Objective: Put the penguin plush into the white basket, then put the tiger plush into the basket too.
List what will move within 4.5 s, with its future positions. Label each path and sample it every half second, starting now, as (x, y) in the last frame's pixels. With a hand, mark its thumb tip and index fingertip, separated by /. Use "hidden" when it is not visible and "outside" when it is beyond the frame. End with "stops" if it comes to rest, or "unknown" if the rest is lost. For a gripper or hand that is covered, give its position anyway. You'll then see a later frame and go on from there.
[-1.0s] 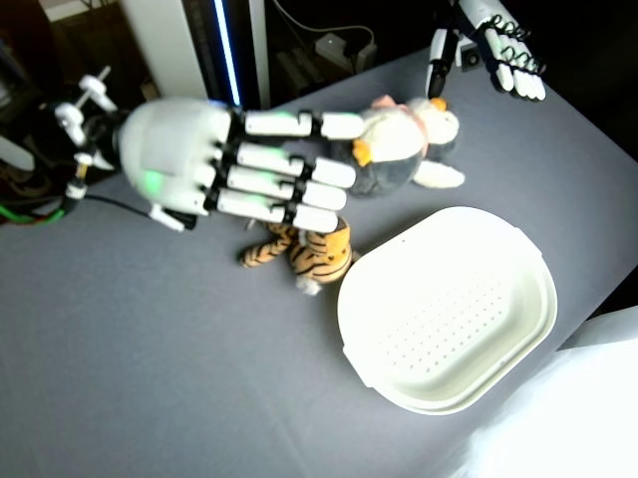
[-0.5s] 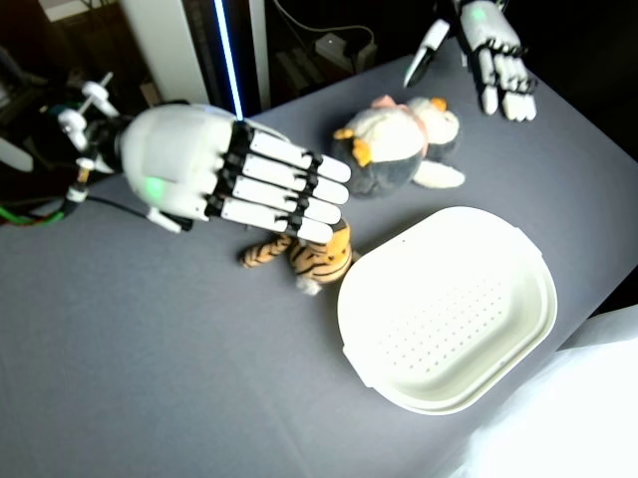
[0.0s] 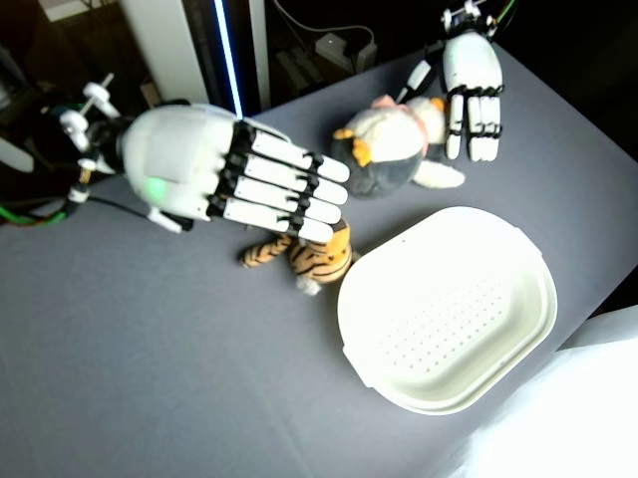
gray and white penguin plush: (396, 146) (391, 142) (441, 179) (490, 216) (500, 231) (499, 242) (499, 242) (499, 242) (503, 251) (507, 253)
orange striped tiger plush: (298, 237) (298, 237) (298, 237) (298, 237) (297, 238) (295, 239) (296, 236) (371, 218) (410, 330) (410, 325)
left robot hand: (290, 143)/(347, 173) (290, 143)/(346, 171) (290, 145)/(345, 174) (289, 146)/(345, 178) (283, 166)/(333, 180) (276, 191)/(317, 182) (276, 196)/(312, 194) (331, 161)/(369, 137) (419, 257)/(454, 255) (384, 184)/(467, 169)
right robot hand: (397, 103)/(452, 156) (411, 103)/(435, 155) (457, 129)/(494, 188) (502, 156)/(553, 221) (479, 146)/(554, 182) (439, 126)/(540, 123) (445, 117)/(548, 98) (448, 107)/(558, 81) (443, 103)/(553, 79) (446, 88)/(568, 55)

